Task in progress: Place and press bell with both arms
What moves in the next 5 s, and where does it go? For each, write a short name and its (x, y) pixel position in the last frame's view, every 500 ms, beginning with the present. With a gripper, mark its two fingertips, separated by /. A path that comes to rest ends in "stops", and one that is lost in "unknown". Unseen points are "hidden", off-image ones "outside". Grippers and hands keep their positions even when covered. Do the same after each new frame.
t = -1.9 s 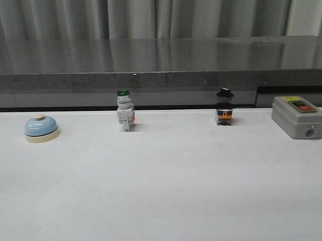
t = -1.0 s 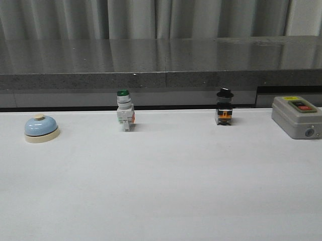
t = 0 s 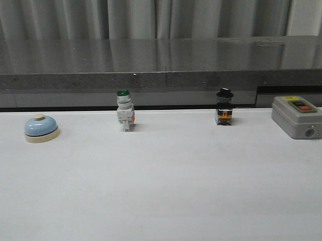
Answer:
blue bell with cream base: (42, 129) (42, 129) (42, 129) (42, 129) (42, 129) (64, 116) (100, 94) (137, 72) (159, 94) (167, 134) (172, 159)
robot's left gripper: outside outside outside/(12, 82) (19, 104)/(51, 100) (25, 130)/(55, 128) (32, 126)/(54, 125) (68, 78)/(88, 79) (117, 65)/(138, 67) (162, 80)/(187, 84) (159, 135)/(184, 141) (155, 143)/(187, 151)

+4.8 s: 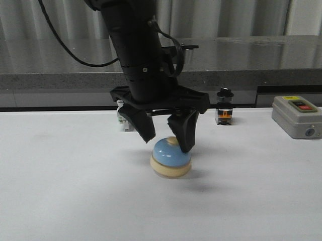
blue bell with cream base: (171, 158) (174, 160) (177, 162) stops
robot's left gripper: (156, 144)/(185, 152) (160, 126)/(185, 131) (149, 44)/(149, 44) (43, 8)/(43, 8) outside outside outside outside stops

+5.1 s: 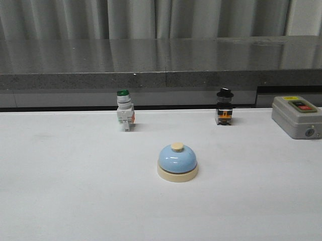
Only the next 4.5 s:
robot's right gripper: outside (303, 61)/(303, 61) (203, 95)/(203, 95) (176, 136)/(176, 136) (178, 130)/(178, 130) (263, 83)/(263, 83) outside outside outside outside

